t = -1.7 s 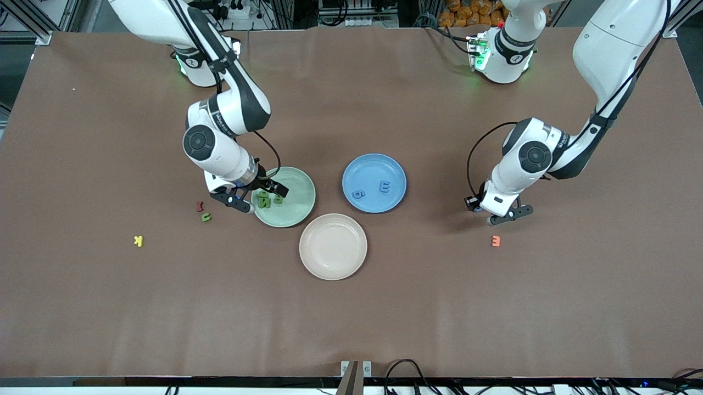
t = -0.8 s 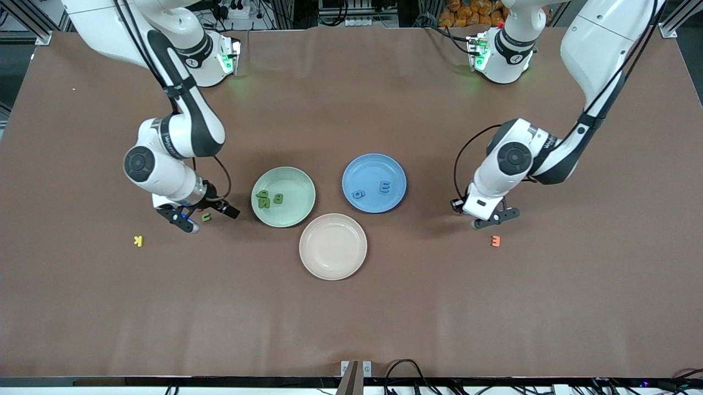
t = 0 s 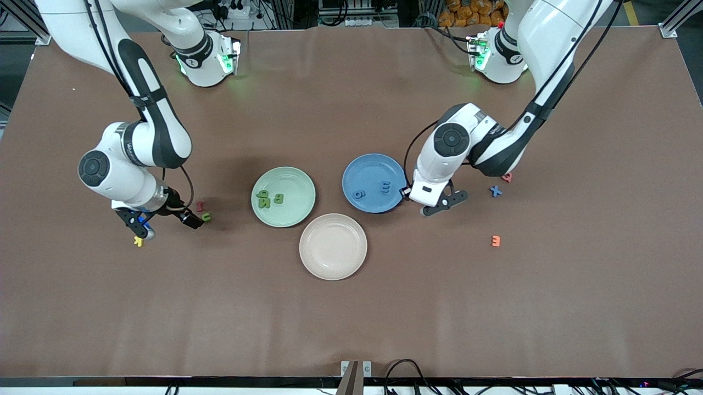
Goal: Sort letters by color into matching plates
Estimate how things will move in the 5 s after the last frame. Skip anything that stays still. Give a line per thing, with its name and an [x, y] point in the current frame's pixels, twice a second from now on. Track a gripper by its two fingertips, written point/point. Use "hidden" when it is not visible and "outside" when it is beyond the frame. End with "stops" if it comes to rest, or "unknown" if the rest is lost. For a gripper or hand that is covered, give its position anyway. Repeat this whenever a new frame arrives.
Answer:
robot's left gripper: [413, 199]/[423, 195] [390, 193]/[399, 188] [374, 188]/[383, 183] [366, 187]/[376, 182] [357, 191]/[381, 178] [355, 195]/[380, 182] [358, 199]/[384, 189] [386, 204]/[416, 199] [416, 206]/[448, 204] [455, 200]/[489, 201] [476, 198]/[510, 201]
robot's right gripper: [183, 205]/[201, 223] [182, 207]/[196, 228] [186, 207]/[198, 230] [185, 212]/[201, 231] [187, 219]/[213, 223] [181, 227]/[210, 217] [179, 230]/[207, 218] [178, 230]/[207, 218] [185, 224]/[214, 215] [194, 221]/[221, 209] [198, 221]/[223, 206]

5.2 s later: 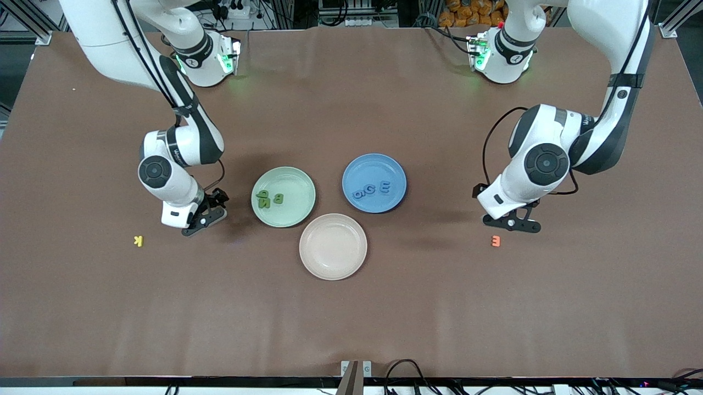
robot's left gripper: [482, 199]/[516, 204] [484, 200]/[515, 204] [483, 199]/[513, 198] [481, 199]/[509, 194] [483, 197]/[509, 189] [484, 195]/[510, 186] [484, 194]/[507, 185] stops
robot's right gripper: [198, 221]/[223, 206] [195, 221]/[220, 207] [194, 222]/[220, 207] [196, 223]/[220, 209] [201, 223]/[218, 213] [195, 225]/[213, 216] stops

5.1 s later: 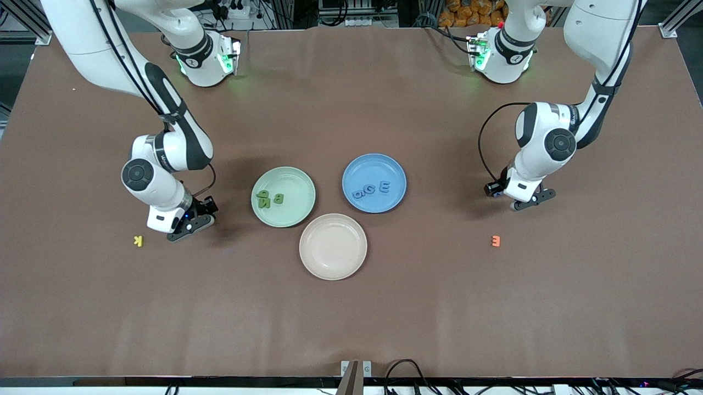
robot's left gripper: [489, 194]/[504, 188] [491, 194]/[501, 190] [492, 194]/[499, 191] [492, 194]/[499, 191] [493, 201]/[500, 198] [494, 207]/[502, 205] [488, 209]/[497, 206] [477, 206]/[486, 204] [447, 198]/[456, 196] [419, 189]/[428, 187] [395, 178]/[404, 176]

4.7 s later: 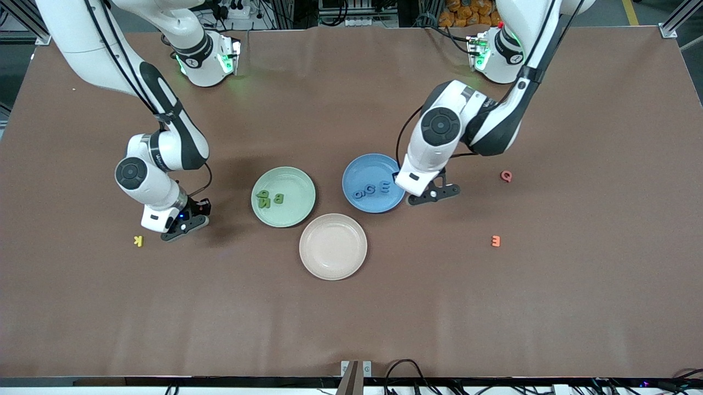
robot's left gripper: [409, 185]/[419, 183] [389, 176]/[398, 174] [378, 177]/[386, 174] [376, 176]/[384, 174] [369, 178]/[377, 176] [358, 182]/[382, 175] [356, 187]/[384, 179] [373, 186]/[404, 182] [400, 190]/[434, 188] [435, 192]/[472, 189] [486, 188]/[526, 188]
robot's right gripper: [197, 224]/[205, 220] [197, 224]/[205, 220] [195, 226]/[203, 222] [190, 223]/[198, 220] [192, 220]/[200, 218] [211, 217]/[219, 217] [242, 209]/[250, 210] [269, 194]/[277, 195] [263, 191]/[286, 195] [239, 202]/[267, 203] [190, 216]/[218, 217]

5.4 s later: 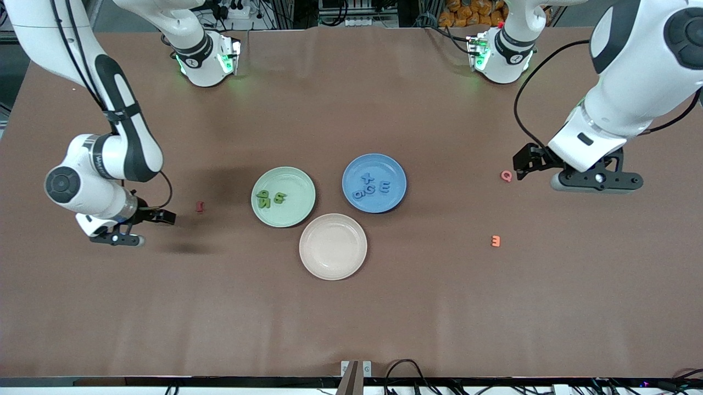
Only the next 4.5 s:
robot's left gripper: [520, 178]/[563, 180] [539, 161]/[585, 161] [560, 153]/[607, 152] [596, 148]/[643, 145] [593, 149]/[640, 146] [594, 156]/[640, 153] [594, 148]/[642, 145] [592, 148]/[639, 146] stops
robot's right gripper: [144, 219]/[173, 222] [124, 221]/[154, 223] [101, 204]/[133, 206] [67, 176]/[104, 178] [16, 145]/[61, 148] [8, 143]/[54, 149] [3, 144]/[49, 151] stops

